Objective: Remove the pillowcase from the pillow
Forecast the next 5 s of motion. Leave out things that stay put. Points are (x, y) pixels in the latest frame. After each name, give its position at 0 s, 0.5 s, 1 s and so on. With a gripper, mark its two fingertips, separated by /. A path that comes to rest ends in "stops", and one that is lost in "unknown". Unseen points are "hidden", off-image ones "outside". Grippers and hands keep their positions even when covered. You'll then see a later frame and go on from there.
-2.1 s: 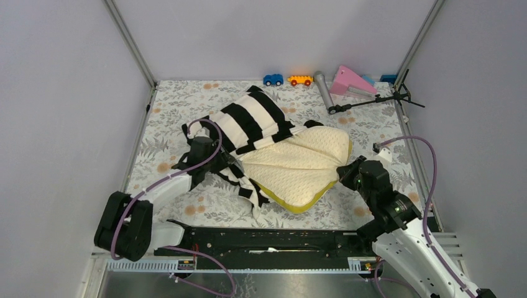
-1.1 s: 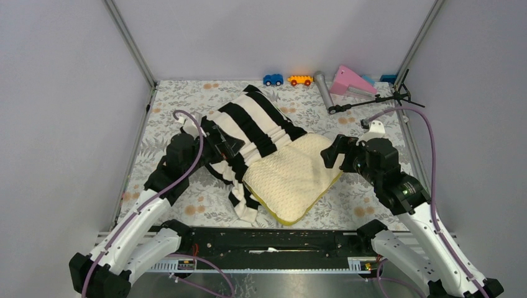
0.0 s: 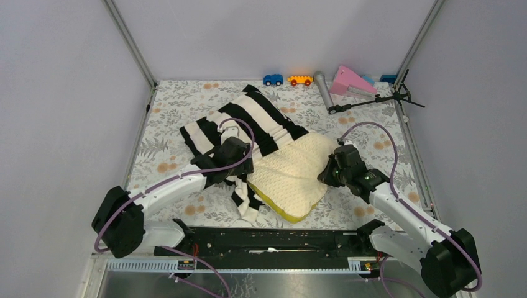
cream pillow with yellow edge: (272, 153) (274, 154) (274, 155) (275, 155) (279, 154) (287, 151) (283, 147) (278, 144) (277, 142) (283, 146) (291, 155)
black-and-white striped pillowcase: (242, 137) (243, 137) (243, 137) (244, 137) (247, 139) (256, 142) (253, 138) (250, 133) (251, 132) (256, 135) (253, 142)
robot's left gripper: (232, 166)/(250, 165) (214, 164)/(224, 158) (225, 166)/(237, 161) (224, 167)/(236, 163) (225, 171)/(236, 166) (229, 166)/(239, 160) (206, 156)/(221, 144) (239, 153)/(260, 147) (239, 182)/(259, 178) (226, 162)/(239, 155) (214, 147)/(214, 147)
robot's right gripper: (321, 177)/(321, 177) (344, 160)/(344, 160) (301, 140)/(323, 139) (269, 193)/(287, 177) (286, 185)/(287, 185) (321, 163)/(321, 163) (317, 164)/(317, 164) (290, 161)/(290, 161) (285, 151)/(285, 151) (298, 150)/(298, 150) (326, 148)/(326, 148)

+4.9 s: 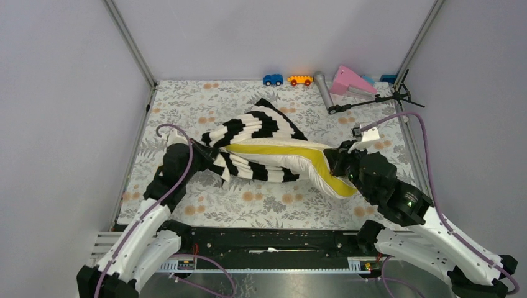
cream pillow with yellow edge: (293, 155) (280, 158) (267, 162) (265, 166) (275, 167) (295, 166) (310, 165) (323, 161) (347, 155) (339, 161) (332, 149)
black-and-white striped pillowcase: (254, 142) (244, 140) (235, 137) (229, 137) (232, 142) (244, 151) (251, 158) (242, 158) (239, 156) (245, 157) (245, 157)
robot's left gripper: (216, 149)/(217, 149) (208, 132)/(209, 131) (215, 139)/(215, 139) (213, 145)/(214, 145) (214, 147)/(215, 147) (215, 147)/(216, 147) (214, 148)/(214, 148) (206, 150)/(206, 150) (176, 162)/(177, 162) (214, 152)/(214, 151) (221, 150)/(221, 149)
robot's right gripper: (327, 148)/(327, 148) (299, 150)/(312, 146) (281, 161)/(302, 147) (257, 167)/(277, 150) (242, 169)/(248, 161) (295, 145)/(295, 145) (332, 143)/(332, 143) (352, 140)/(352, 140) (368, 139)/(368, 139) (320, 139)/(320, 139) (305, 103)/(318, 105)

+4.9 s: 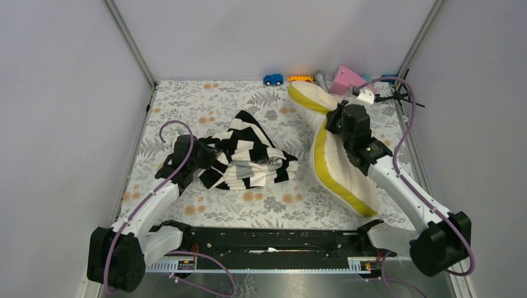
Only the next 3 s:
cream pillow with yellow edge: (338, 147) (295, 161) (292, 161) (286, 157) stops
black-and-white striped pillowcase: (245, 157) (241, 154) (237, 152) (232, 126) stops
robot's left gripper: (220, 151)/(221, 150) (223, 146)/(224, 146) (221, 141)/(221, 140) (201, 97)/(213, 86) (192, 138)/(214, 131) (183, 143)/(206, 139) (181, 146)/(204, 142)
robot's right gripper: (329, 114)/(329, 114) (304, 107)/(326, 107) (321, 130)/(342, 132) (325, 138)/(347, 138) (317, 146)/(340, 143) (333, 143)/(356, 142) (345, 146)/(368, 148)

